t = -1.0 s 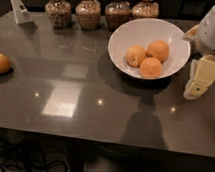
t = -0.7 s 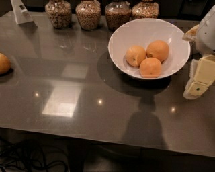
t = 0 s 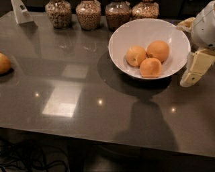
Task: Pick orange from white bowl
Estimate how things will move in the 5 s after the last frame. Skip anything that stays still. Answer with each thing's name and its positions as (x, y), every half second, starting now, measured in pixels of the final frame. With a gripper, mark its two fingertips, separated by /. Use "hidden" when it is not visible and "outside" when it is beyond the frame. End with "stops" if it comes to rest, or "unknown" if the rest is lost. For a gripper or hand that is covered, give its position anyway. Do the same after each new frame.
robot gripper: (177, 27)/(182, 85) (161, 17)/(176, 69) (155, 11)/(173, 61) (154, 10)/(173, 59) (152, 17)/(172, 61) (151, 25)/(169, 61) (149, 32)/(165, 61) (148, 38)/(163, 62) (144, 44)/(162, 66) (145, 44)/(162, 64) (148, 42)/(163, 62)

